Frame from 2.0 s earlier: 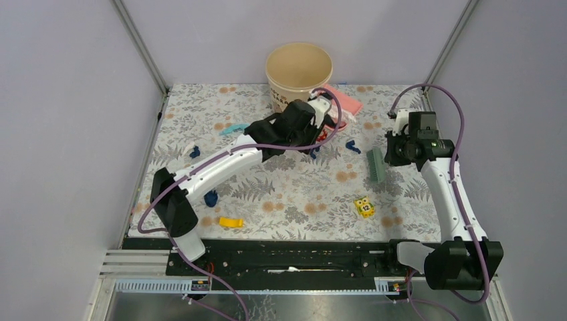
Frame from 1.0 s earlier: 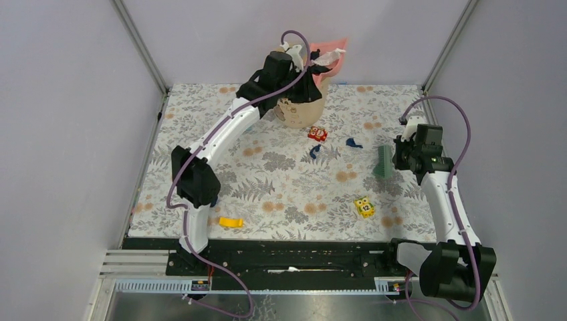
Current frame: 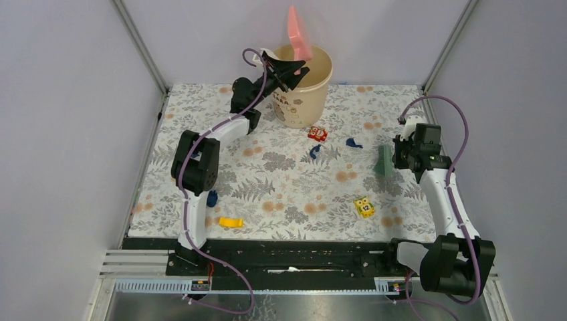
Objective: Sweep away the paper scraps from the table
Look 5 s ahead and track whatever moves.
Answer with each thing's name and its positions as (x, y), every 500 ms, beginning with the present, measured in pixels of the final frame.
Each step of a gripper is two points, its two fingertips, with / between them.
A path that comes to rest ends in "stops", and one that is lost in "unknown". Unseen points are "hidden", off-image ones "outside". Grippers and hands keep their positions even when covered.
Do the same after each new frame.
pink dustpan: (299, 37) (304, 39) (309, 41) (315, 72) (305, 141) (295, 182) (295, 187) (296, 185) (296, 181) (293, 186) (293, 192)
green hand brush: (387, 160) (387, 160) (387, 160) (387, 159) (397, 139) (381, 135) (375, 136) (375, 137) (370, 136) (357, 138) (336, 161)
robot's left gripper: (307, 65)/(304, 60) (306, 64)/(303, 59) (310, 70)/(307, 65) (310, 110)/(313, 108) (280, 168)/(286, 171) (267, 202)/(272, 206) (273, 205)/(279, 208) (275, 202)/(281, 205) (274, 200)/(280, 202) (266, 203)/(272, 206) (271, 206)/(276, 210)
robot's right gripper: (394, 159)/(395, 159) (394, 159)/(395, 159) (393, 159)/(394, 159) (393, 158)/(394, 158) (405, 135)/(406, 135) (388, 129)/(389, 129) (380, 132)/(381, 132) (379, 132)/(380, 132) (377, 132)/(378, 132) (361, 133)/(362, 132) (325, 155)/(326, 154)

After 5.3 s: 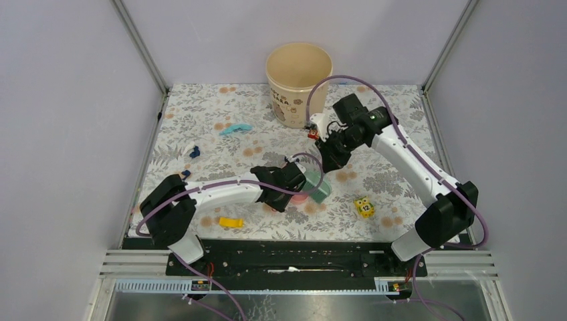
pink dustpan: (296, 192) (289, 196) (284, 195) (283, 191) (279, 186) (268, 196) (262, 206) (252, 210) (246, 211) (254, 209) (261, 205)
green hand brush: (319, 183) (321, 156) (309, 152) (297, 166) (285, 155) (261, 131) (239, 129) (244, 139) (259, 147) (268, 155) (273, 167)
dark blue paper scrap: hidden (312, 161) (307, 166) (294, 184) (286, 184) (273, 190) (266, 199) (257, 204) (250, 204) (259, 202) (268, 200)
dark blue paper scrap: hidden (291, 161) hidden hidden (273, 189) (262, 200) (256, 209) (248, 212) (242, 212) hidden hidden
light blue paper scrap: (235, 129) (235, 129) (235, 129) (235, 129) (235, 129) (235, 129) (235, 129) (237, 131) (254, 158) (260, 170) (267, 180)
robot's left gripper: (275, 204)/(281, 207) (270, 205)/(275, 208) (260, 214)/(266, 217) (261, 203)/(267, 205) (260, 204)/(265, 206) (248, 217)/(254, 218) (244, 228)/(250, 229) (235, 234)/(241, 235) (225, 235)/(232, 235) (235, 229)/(241, 231) (243, 227)/(249, 228)
robot's right gripper: (324, 170)/(324, 170) (326, 138)/(327, 138) (318, 137)/(318, 137) (295, 159)/(295, 159) (293, 144)/(293, 144) (276, 121)/(276, 120) (246, 124)/(246, 123) (246, 136)/(246, 135) (272, 153)/(272, 152) (278, 135)/(278, 135) (273, 153)/(273, 152)

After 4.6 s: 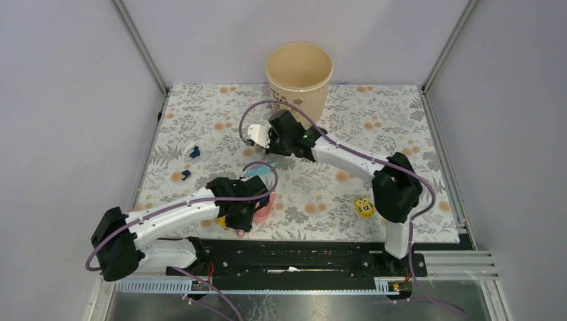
pink dustpan: (258, 207) (263, 204) (266, 202) (271, 192) (275, 176) (294, 148) (326, 112) (332, 81) (313, 45) (310, 52) (297, 71)
green hand brush: (269, 157) (275, 171) (281, 174) (288, 166) (326, 165) (339, 177) (336, 175) (338, 175) (338, 175) (337, 175) (331, 179)
dark blue paper scrap: (264, 201) (269, 199) (269, 205) (271, 198) (276, 186) (292, 160) (323, 124) (333, 98) hidden hidden hidden
light blue paper scrap: (260, 170) (270, 184) (273, 193) (274, 188) (277, 177) (295, 151) (324, 111) (331, 82) hidden hidden hidden
robot's left gripper: (239, 228)/(246, 229) (244, 227)/(250, 228) (248, 228)/(253, 229) (252, 217)/(258, 218) (257, 204)/(262, 206) (274, 173)/(279, 175) (306, 141)/(312, 142) (317, 111)/(322, 111) (322, 74)/(322, 69) (319, 79)/(317, 75) (303, 110)/(303, 108)
robot's right gripper: (277, 145)/(278, 144) (276, 166)/(276, 165) (285, 169)/(285, 168) (293, 157)/(294, 156) (341, 166)/(341, 165) (350, 177)/(350, 177) (348, 173)/(349, 173) (350, 174)/(351, 173) (350, 174)/(351, 173) (350, 174)/(350, 173) (345, 177)/(346, 176)

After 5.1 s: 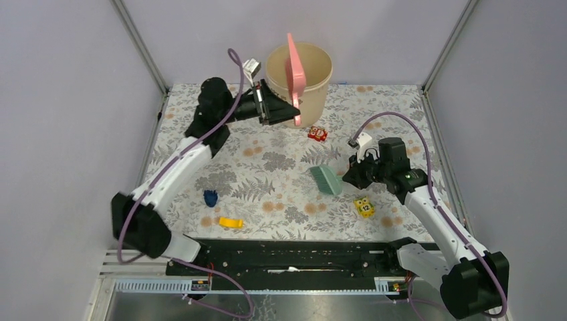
pink dustpan: (295, 74) (225, 127) (162, 143) (154, 146) (152, 146) (156, 146) (162, 147) (169, 149) stops
green hand brush: (330, 179) (284, 179) (215, 174) (213, 181) (246, 174) (261, 155) (232, 143) (213, 138) (206, 140) (224, 160) (252, 166)
dark blue paper wad: (211, 198) (211, 198) (211, 198) (216, 199) (247, 196) (275, 195) stops
robot's left gripper: (299, 112)/(300, 110) (231, 172)/(237, 171) (188, 175)/(194, 172) (179, 178)/(185, 175) (180, 178)/(186, 175) (184, 178)/(190, 175) (185, 178)/(191, 175) (191, 178)/(196, 176) (197, 181)/(203, 179) stops
robot's right gripper: (344, 177)/(344, 177) (299, 173)/(300, 173) (234, 163)/(235, 163) (216, 170)/(217, 170) (268, 161)/(268, 161) (278, 144)/(279, 144) (234, 138)/(235, 138) (211, 138)/(212, 138) (217, 141)/(218, 141) (238, 154)/(239, 155) (277, 156)/(278, 156)

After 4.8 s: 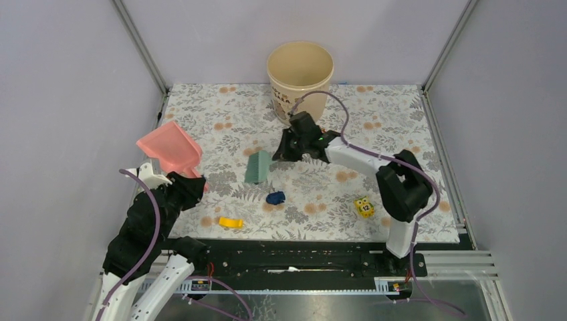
pink dustpan: (171, 150) (171, 149) (172, 148) (165, 147) (169, 147) (173, 146) (176, 145) (179, 147) (196, 153) (240, 185) (255, 208)
green hand brush: (261, 166) (230, 167) (206, 175) (223, 188) (242, 170) (223, 171) (211, 170) (239, 173) (290, 169) (310, 166) (298, 186)
dark blue paper wad: (276, 198) (276, 198) (276, 198) (276, 198) (276, 198) (276, 198) (276, 198) (276, 198) (277, 197) (286, 192) (285, 193)
small dark blue paper scrap: hidden (266, 176) (266, 176) (266, 176) (266, 176) (266, 176) (266, 176) (266, 176) (298, 170) hidden (311, 160)
small white paper scrap: hidden (255, 179) (255, 179) (255, 179) (255, 179) (255, 179) (255, 179) (257, 178) hidden (316, 178) hidden
robot's left gripper: (198, 180)/(203, 178) (199, 179)/(204, 177) (199, 179)/(204, 177) (193, 178)/(199, 176) (196, 178)/(202, 176) (198, 179)/(204, 177) (201, 179)/(206, 178) (203, 180)/(208, 178) (218, 187)/(223, 185) (233, 220)/(239, 220) (234, 237)/(240, 239)
robot's right gripper: (275, 159)/(275, 159) (247, 157)/(248, 157) (215, 171)/(216, 171) (238, 177)/(238, 177) (275, 154)/(275, 155) (247, 158)/(247, 158) (217, 164)/(218, 164) (248, 166)/(249, 166) (308, 163)/(308, 163) (321, 152)/(322, 152) (310, 171)/(311, 170)

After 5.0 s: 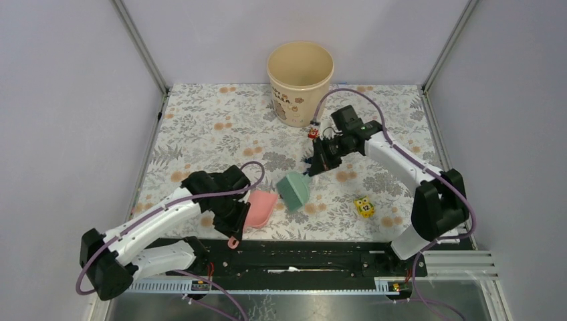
pink dustpan: (257, 210) (275, 216) (290, 208) (296, 203) (296, 201) (296, 201) (302, 206) (305, 209) (303, 204) (298, 207) (288, 206)
green hand brush: (297, 188) (314, 183) (328, 178) (335, 176) (335, 176) (338, 173) (343, 159) (338, 157) (310, 178) (313, 167) (314, 146)
dark blue paper wad: (284, 193) hidden (317, 180) (318, 179) (318, 179) (318, 179) (318, 179) (317, 182) (309, 204) (303, 209) (294, 204)
small dark blue paper scrap: (311, 160) (311, 160) (311, 160) (311, 160) (311, 160) (311, 160) (311, 160) (309, 161) (295, 168) stops
tiny dark blue paper scrap: hidden hidden hidden (317, 172) (317, 172) (317, 172) (317, 172) (316, 176) (309, 200) (302, 204) (294, 200)
robot's left gripper: (234, 238)/(240, 239) (247, 238)/(253, 241) (265, 229)/(270, 232) (268, 228)/(279, 234) (272, 228)/(282, 234) (276, 226)/(282, 229) (278, 232)/(284, 236) (280, 229)/(286, 233) (281, 226)/(287, 230) (275, 227)/(281, 230) (264, 231)/(270, 234)
robot's right gripper: (310, 174)/(311, 174) (324, 170)/(325, 170) (340, 161)/(341, 161) (346, 166)/(347, 166) (346, 165)/(347, 165) (349, 162)/(350, 162) (361, 140)/(361, 140) (335, 151)/(335, 150) (310, 175)/(310, 174) (322, 154)/(322, 153) (317, 137)/(318, 136)

